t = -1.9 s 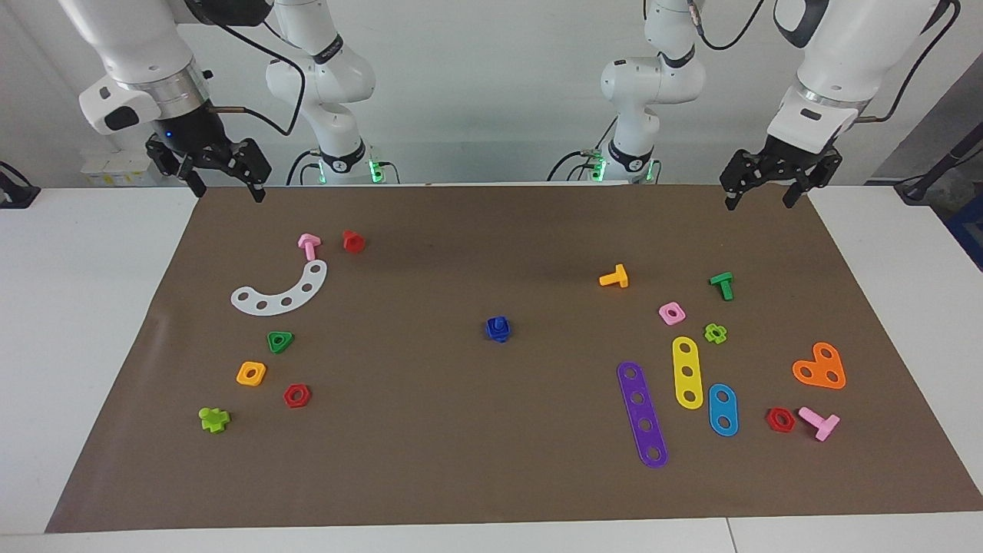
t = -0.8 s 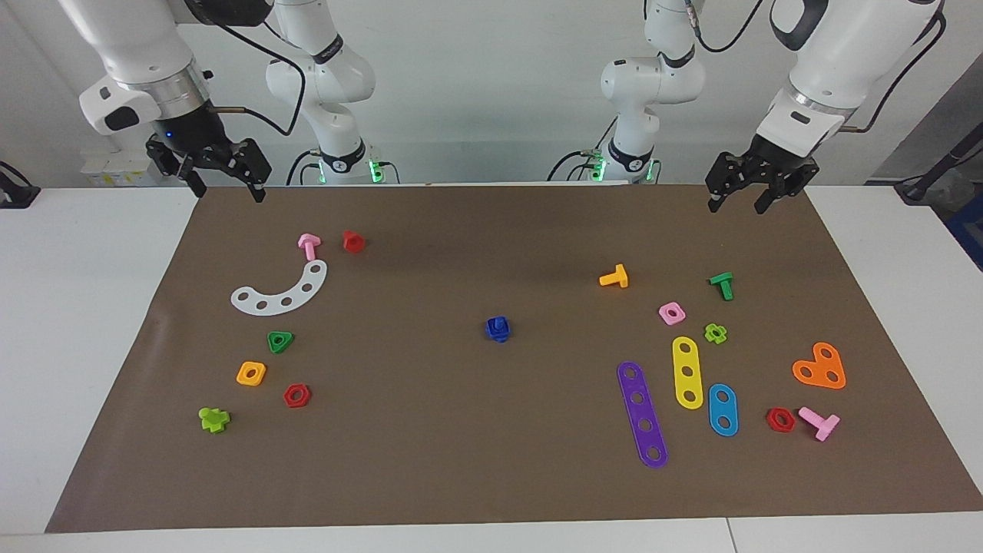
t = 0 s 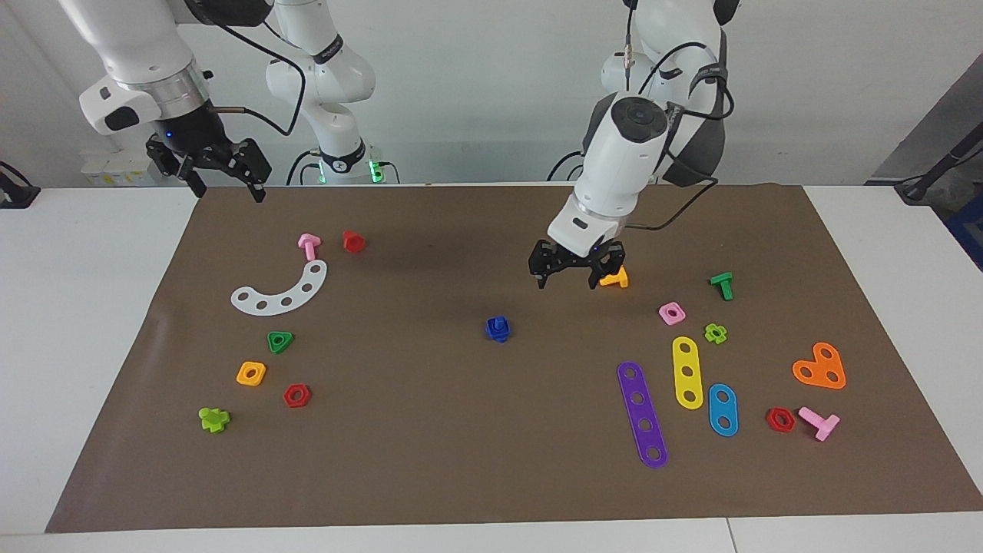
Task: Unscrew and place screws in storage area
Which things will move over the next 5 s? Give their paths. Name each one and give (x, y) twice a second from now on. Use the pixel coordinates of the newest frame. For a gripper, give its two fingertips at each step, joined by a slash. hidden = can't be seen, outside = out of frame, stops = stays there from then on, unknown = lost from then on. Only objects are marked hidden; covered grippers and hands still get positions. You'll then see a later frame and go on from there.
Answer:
robot's left gripper: (545, 284)/(592, 284) (495, 316)/(539, 319) (485, 322)/(528, 325) (480, 323)/(522, 327) (480, 324)/(519, 328) (482, 327)/(516, 330) (484, 327)/(516, 330) (482, 326)/(515, 328) (482, 326)/(511, 326) stops

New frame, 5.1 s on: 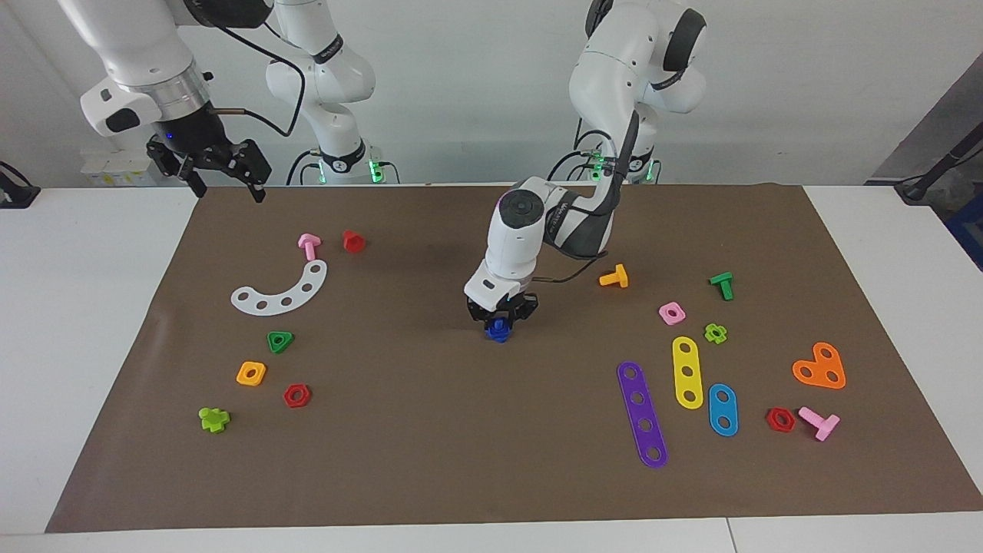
blue square nut: (498, 326) (501, 321) (512, 323) (617, 341) (630, 331) stops
blue screw: (498, 330) (498, 330) (498, 330) (498, 330) (498, 330) (498, 330) (498, 330) (498, 330) (490, 332) (402, 337) (329, 338)
robot's left gripper: (486, 326)/(507, 325) (488, 320)/(509, 319) (516, 329)/(538, 326) (604, 337)/(627, 336) (621, 327)/(643, 328) (620, 326)/(645, 328) (647, 326)/(690, 327) (711, 301)/(755, 299) (736, 259)/(785, 256) (741, 230)/(792, 228) (738, 231)/(789, 229)
robot's right gripper: (203, 193)/(258, 198) (203, 193)/(258, 198) (203, 193)/(258, 198) (269, 230)/(323, 233) (436, 305)/(482, 308) (479, 323)/(521, 323) (485, 327)/(513, 327) (490, 328)/(506, 328) (488, 329)/(497, 329) (374, 334)/(384, 334) (309, 337)/(319, 337)

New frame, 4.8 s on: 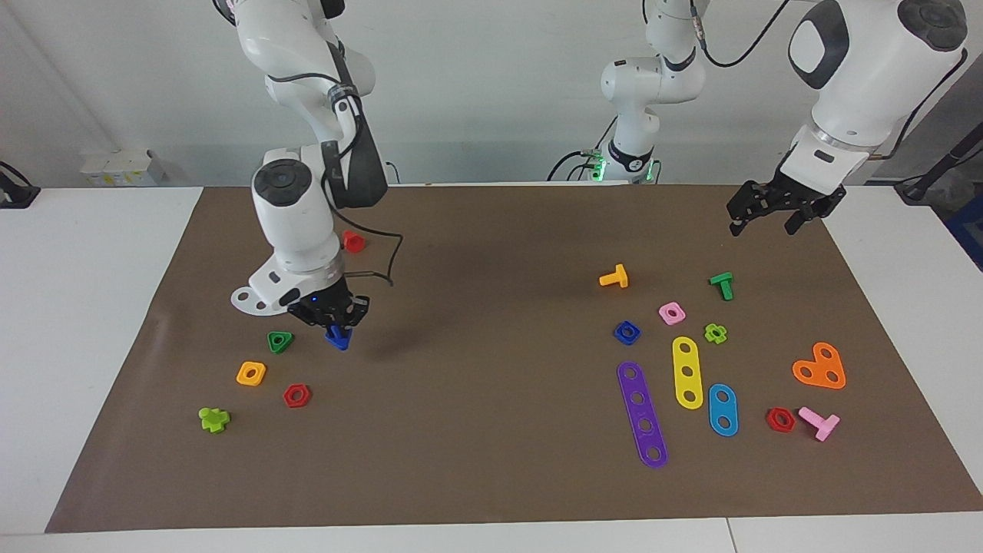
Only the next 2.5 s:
blue screw: (338, 336) (310, 341) stops
robot's right gripper: (313, 335)/(323, 335) (303, 339)/(312, 339) (289, 341)/(315, 341) (237, 298)/(287, 302) (203, 204)/(257, 209) (204, 206)/(257, 212)

